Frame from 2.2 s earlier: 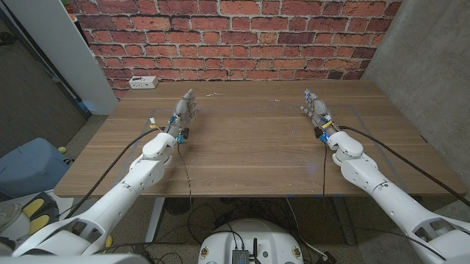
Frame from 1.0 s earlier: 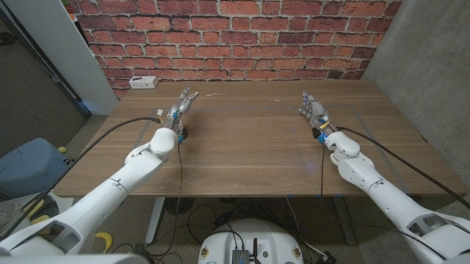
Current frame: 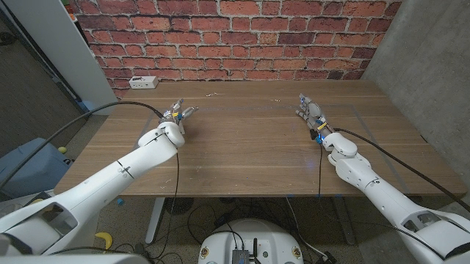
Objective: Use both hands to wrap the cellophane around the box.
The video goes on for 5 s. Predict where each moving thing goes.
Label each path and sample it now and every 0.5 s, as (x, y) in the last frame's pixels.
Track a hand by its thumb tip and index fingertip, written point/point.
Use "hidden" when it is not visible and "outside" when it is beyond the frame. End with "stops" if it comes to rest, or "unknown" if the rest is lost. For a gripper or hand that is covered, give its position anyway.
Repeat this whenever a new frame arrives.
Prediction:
left robot hand: (198, 108)/(182, 99) (195, 113)/(181, 104) (193, 118)/(179, 108) (191, 123)/(178, 113) (190, 123)/(177, 114) (189, 123)/(177, 116) (188, 121)/(178, 114) (188, 119)/(179, 112) (193, 116)/(186, 109) (205, 114)/(200, 106) (218, 115)/(217, 106)
right robot hand: (296, 111)/(301, 95) (296, 112)/(301, 95) (296, 112)/(302, 95) (297, 112)/(302, 95) (299, 109)/(304, 93) (303, 107)/(308, 92) (311, 107)/(317, 91) (319, 106)/(326, 91) (326, 107)/(334, 92) (332, 110)/(341, 95) (336, 112)/(345, 97)

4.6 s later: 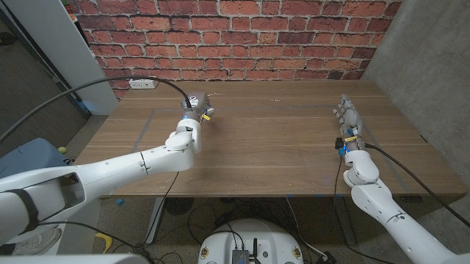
small white box: hidden (222, 115) (230, 117) (240, 123) (245, 128) stops
left robot hand: (207, 114)/(203, 106) (220, 116)/(220, 107) (233, 119)/(236, 110) (241, 124)/(246, 115) (248, 129)/(253, 121) (250, 131)/(257, 124) (253, 130)/(258, 116) (255, 127)/(256, 113) (256, 128)/(255, 113) (255, 132)/(252, 117) (250, 139)/(248, 124)
right robot hand: (333, 111)/(343, 95) (336, 113)/(346, 97) (338, 115)/(348, 99) (339, 116)/(350, 101) (341, 118)/(352, 103) (342, 119)/(353, 103) (342, 119)/(353, 103) (340, 121)/(347, 105) (336, 125)/(338, 109) (329, 128)/(329, 113) (321, 129)/(321, 118)

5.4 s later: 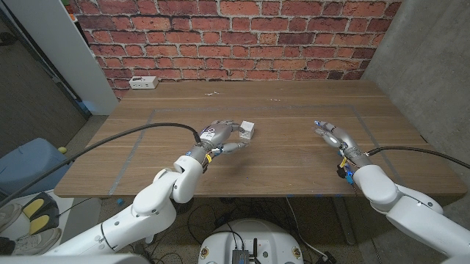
left robot hand: (247, 145)/(245, 131) (238, 154)/(235, 139) (230, 162)/(226, 147) (222, 168)/(219, 151) (214, 170)/(211, 152) (205, 171)/(203, 153) (203, 174)/(201, 156) (203, 175)/(201, 157) (203, 174)/(200, 155) (203, 169)/(197, 152) (202, 162)/(195, 148)
right robot hand: (315, 131)/(315, 122) (307, 136)/(308, 127) (298, 142)/(300, 131) (295, 148)/(296, 135) (293, 152)/(294, 137) (290, 155)/(292, 138) (289, 154)/(291, 137) (288, 153)/(291, 137) stops

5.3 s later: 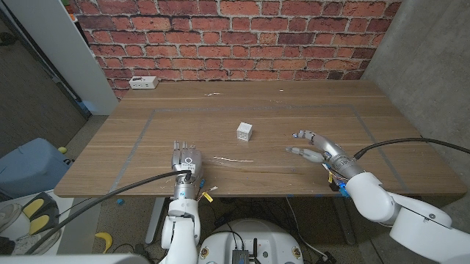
clear cellophane sheet: (243, 130) (243, 129) (243, 128) (243, 127) (243, 126) (243, 125) (243, 124) (242, 123) (242, 121) (241, 118) (240, 117)
left robot hand: (202, 158)/(193, 145) (201, 153)/(195, 141) (200, 147)/(192, 137) (200, 144)/(193, 136) (204, 142)/(199, 135) (206, 140)/(203, 133) (203, 139)/(198, 131) (199, 134)/(194, 126) (197, 123)/(192, 115) (195, 112)/(191, 103) (197, 103)/(192, 94)
right robot hand: (286, 150)/(293, 135) (285, 155)/(287, 134) (288, 163)/(284, 147) (286, 159)/(283, 147) (281, 159)/(280, 138) (279, 159)/(278, 144) (280, 156)/(279, 154) (279, 145)/(279, 144) (277, 135)/(276, 133) (274, 125)/(274, 123) (273, 117)/(273, 115)

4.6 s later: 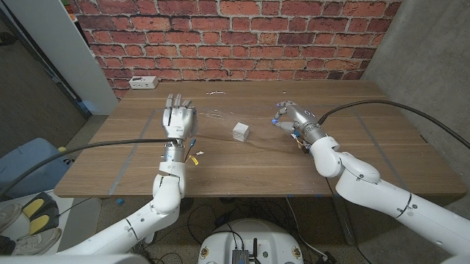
small white box: (241, 132) (239, 132) (240, 131) (241, 129) (243, 126) (245, 124) stops
left robot hand: (195, 110)/(190, 101) (198, 101)/(192, 92) (203, 97)/(199, 87) (208, 95)/(204, 85) (211, 94)/(207, 83) (211, 94)/(207, 82) (211, 94)/(207, 82) (206, 96)/(201, 82) (196, 99)/(188, 85) (199, 101)/(196, 88) (206, 103)/(209, 92)
right robot hand: (274, 123)/(273, 121) (272, 115)/(272, 113) (274, 111)/(274, 109) (275, 109)/(275, 108) (275, 107)/(276, 106) (272, 105)/(273, 104) (269, 105)/(270, 103) stops

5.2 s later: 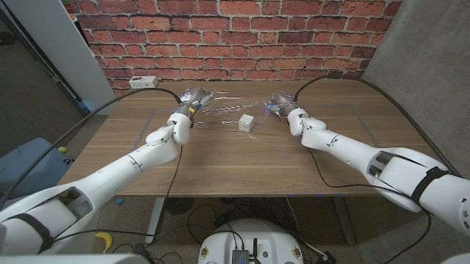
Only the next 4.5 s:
left robot hand: (209, 103)/(214, 94) (216, 111)/(217, 104) (222, 117)/(220, 113) (223, 119)/(222, 115) (224, 120)/(224, 116) stops
right robot hand: (267, 108)/(268, 106) (268, 107)/(269, 103) (270, 106)/(269, 97) (276, 101)/(277, 88) (279, 101)/(281, 90) (277, 111)/(278, 98) (273, 122)/(272, 106) (270, 133)/(267, 114) (271, 135)/(266, 122) (270, 133)/(267, 128)

